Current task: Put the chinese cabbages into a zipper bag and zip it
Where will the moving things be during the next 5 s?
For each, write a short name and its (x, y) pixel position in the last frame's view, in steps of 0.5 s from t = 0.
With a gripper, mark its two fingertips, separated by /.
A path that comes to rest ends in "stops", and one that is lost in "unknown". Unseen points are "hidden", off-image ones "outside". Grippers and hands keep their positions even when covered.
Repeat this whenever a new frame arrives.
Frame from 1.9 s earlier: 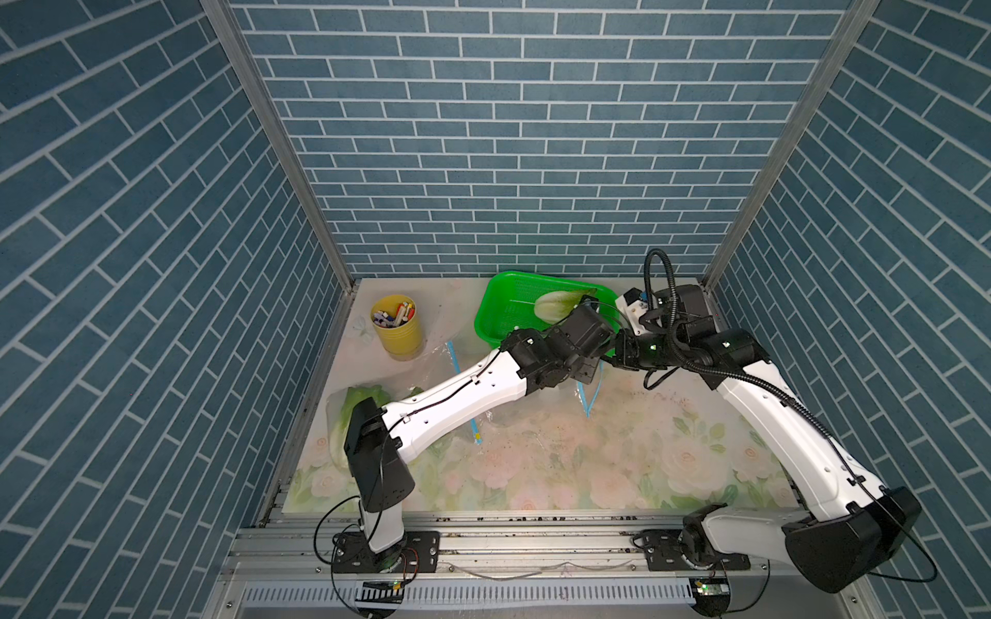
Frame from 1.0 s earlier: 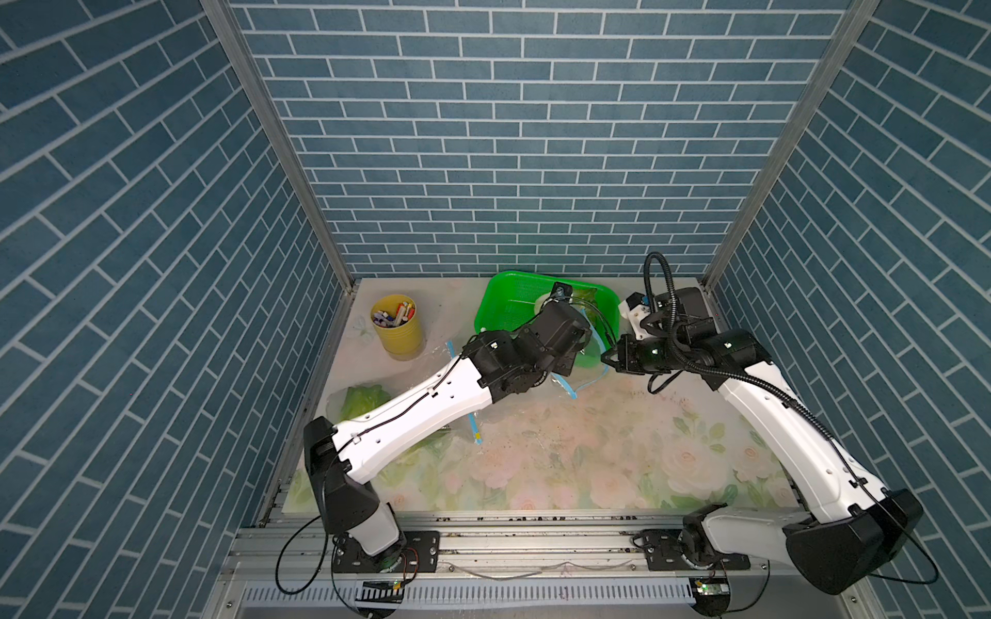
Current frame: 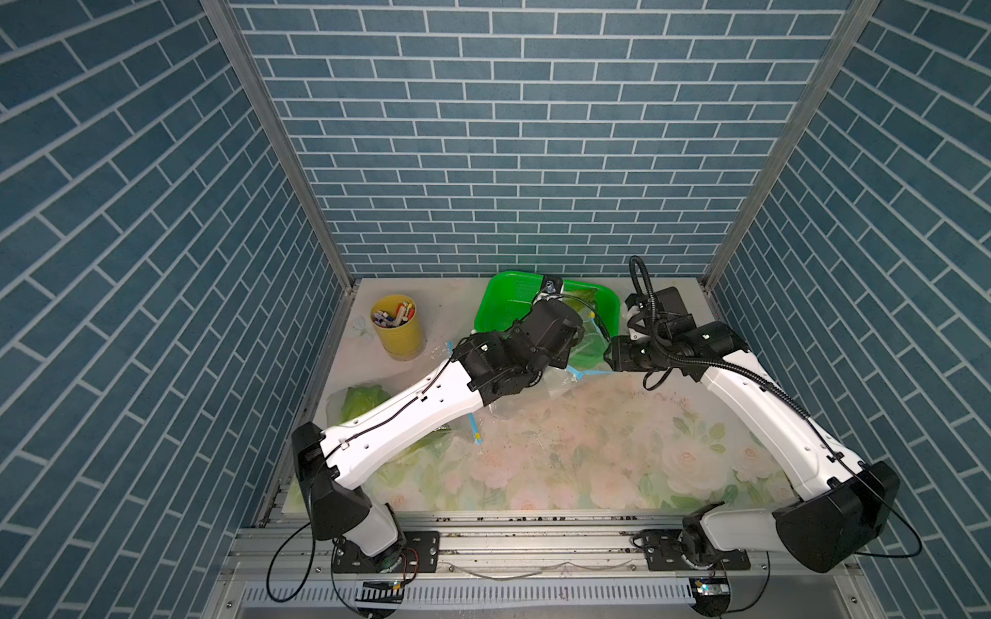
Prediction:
chinese cabbage: (568, 306) (568, 306) (568, 306) (568, 306) (568, 306) (568, 306) (568, 306) (568, 306) (567, 305) (577, 296) (601, 297)
clear zipper bag with white label: (550, 370) (547, 371) (539, 371) (536, 372) (533, 373) (533, 373) (533, 373) (533, 373) (521, 375) (522, 376) (538, 372)
robot's left gripper: (551, 327)/(552, 328) (550, 332)/(550, 332) (545, 336)/(546, 336) (543, 334)/(543, 334) (542, 339)/(543, 339) (542, 339)/(543, 339) (541, 339)/(542, 339) (540, 338)/(541, 338) (530, 338)/(530, 338) (526, 338)/(527, 338) (546, 343)/(546, 343)
robot's right gripper: (605, 357)/(625, 357) (601, 358)/(622, 357) (586, 353)/(605, 352) (592, 317)/(611, 319) (595, 303)/(614, 309) (590, 294)/(609, 303) (581, 300)/(599, 310) (573, 302)/(583, 309) (573, 306)/(574, 306) (580, 290)/(581, 290) (605, 285)/(605, 285)

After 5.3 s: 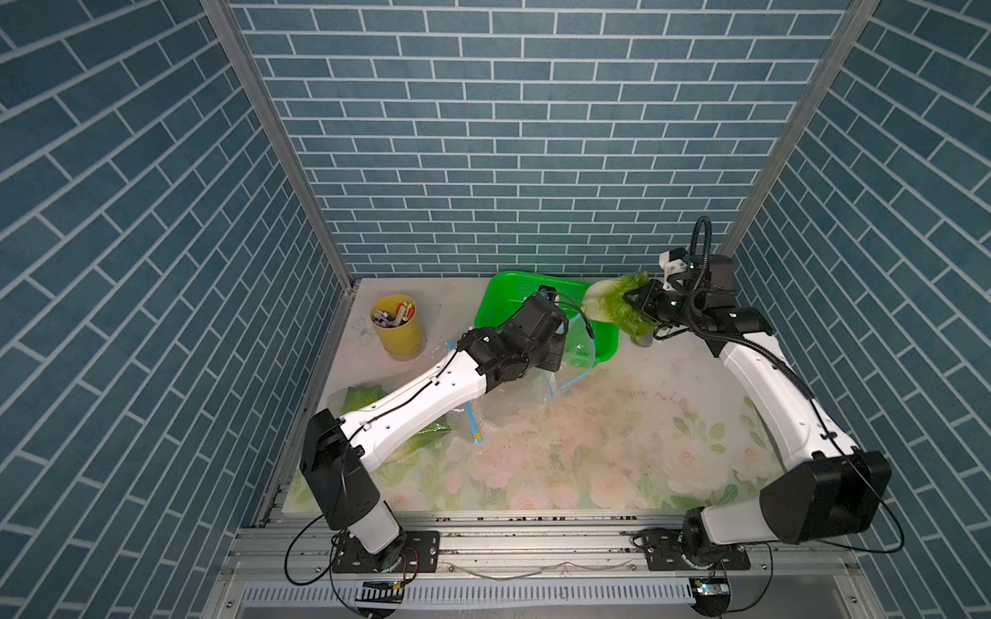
chinese cabbage: (619, 303) (638, 317) (623, 331) (613, 345) (607, 356) (595, 359) (583, 363) (575, 367) (567, 373) (561, 375) (559, 376)
robot's left gripper: (550, 342)/(551, 342) (554, 343)/(555, 343) (556, 342)/(556, 342) (554, 337)/(554, 337) (563, 334)/(563, 334) (571, 336)/(572, 336) (573, 335)/(574, 335) (572, 333)/(573, 333) stops
robot's right gripper: (624, 296)/(625, 296) (648, 312)/(649, 313) (632, 320)/(633, 320) (628, 340)/(628, 340) (614, 348)/(615, 349) (596, 350)/(596, 350) (577, 351)/(578, 351) (568, 346)/(577, 349) (585, 348)/(599, 351) (608, 374)/(620, 378) (598, 377)/(605, 379)

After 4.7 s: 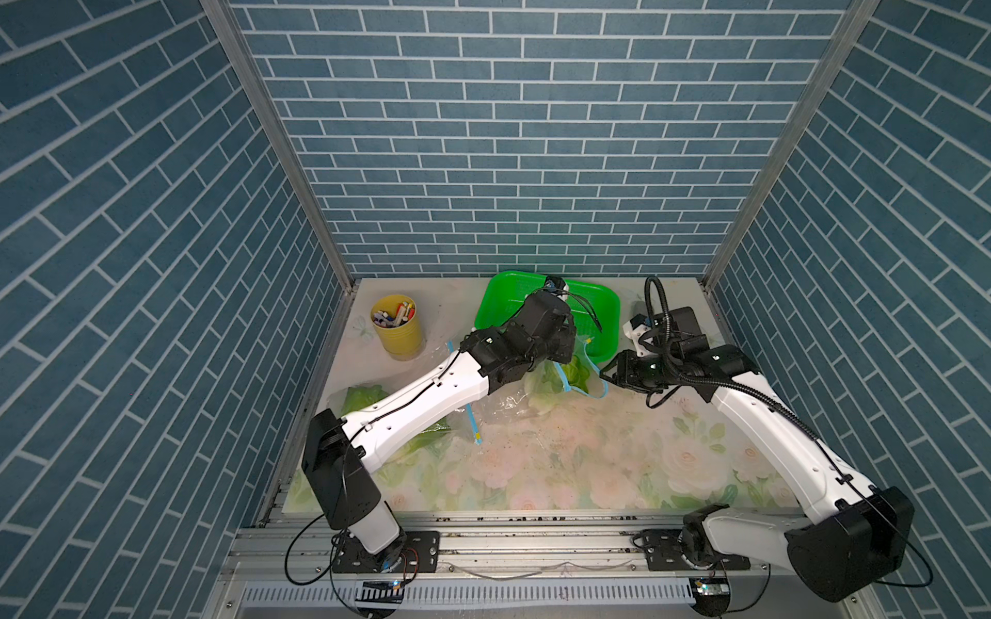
chinese cabbage: (559, 376) (558, 375) (557, 374) (545, 370) (532, 365) stops
clear zipper bag with white label: (548, 381) (546, 379) (546, 371) (543, 356) (534, 352) (542, 356) (542, 356) (542, 354) (541, 353) stops
robot's left gripper: (565, 331)/(565, 331) (565, 331)/(565, 331) (556, 320)/(557, 320) (538, 298)/(539, 298) (541, 310)/(541, 310) (540, 314)/(540, 314) (538, 312)/(539, 313) (540, 311)/(541, 311) stops
robot's right gripper: (601, 375)/(612, 378) (597, 377)/(598, 377) (584, 355)/(584, 355) (556, 331)/(556, 331) (549, 329)/(557, 328) (603, 306)/(617, 304) (594, 327)/(607, 326) (585, 319)/(594, 316) (576, 323)/(580, 319) stops

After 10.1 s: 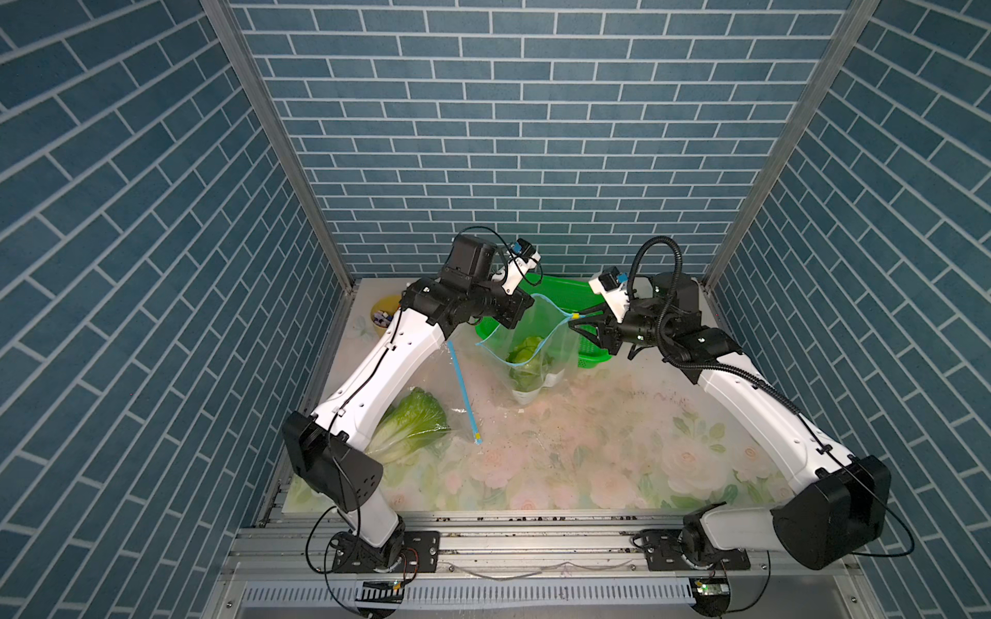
robot's left gripper: (532, 302)/(533, 302) (532, 302)/(533, 302) (531, 300)/(535, 303) (534, 291)/(543, 301) (580, 310)/(585, 321) (584, 315)/(587, 325) (581, 310)/(584, 319) (584, 313)/(585, 320) (581, 316)/(581, 319) (578, 314)/(579, 318) (566, 313)/(567, 317)

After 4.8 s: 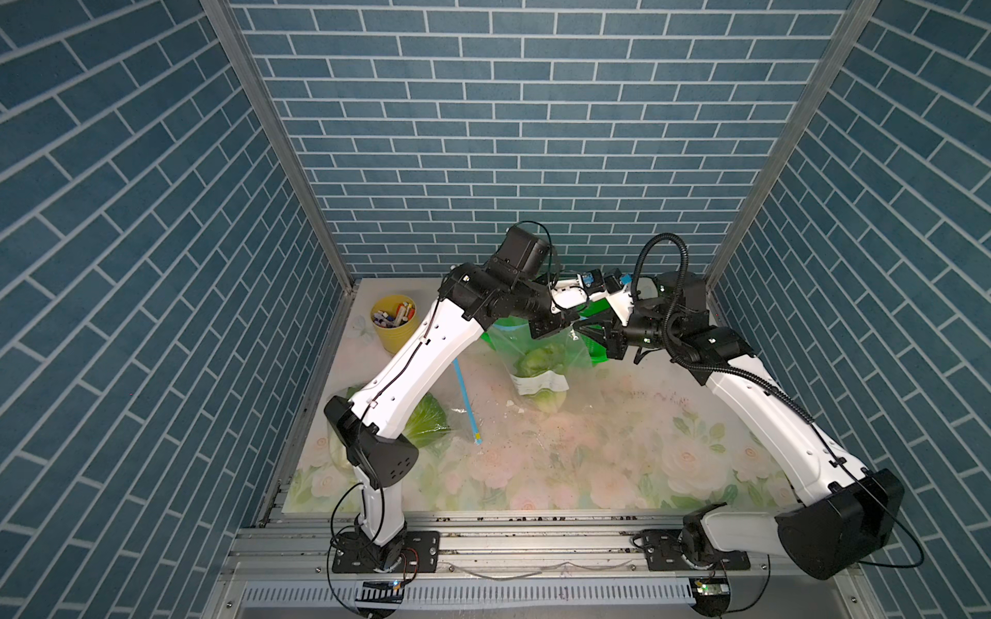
chinese cabbage: (540, 378) (540, 378) (543, 378) (547, 378) (559, 377) (577, 376) (593, 375) (575, 386) stops
clear zipper bag with white label: (542, 361) (542, 362) (544, 362) (547, 362) (555, 361) (567, 359) (576, 359) (549, 387) stops
robot's left gripper: (575, 313)/(576, 317) (555, 313)/(556, 316) (529, 315)/(530, 318) (504, 323)/(506, 326) (486, 328)/(487, 331) (489, 317)/(495, 325) (491, 300)/(512, 312) (421, 336)/(454, 336) (394, 358)/(438, 350) (346, 383)/(389, 364) (334, 400)/(373, 380)
robot's right gripper: (575, 325)/(575, 325) (575, 325)/(575, 325) (578, 324)/(578, 324) (580, 322)/(580, 322) (583, 322)/(583, 322) (597, 317)/(597, 317) (603, 324)/(603, 324) (540, 371)/(540, 371) (501, 395)/(507, 385) (533, 332)/(559, 313) (646, 312)/(684, 315)

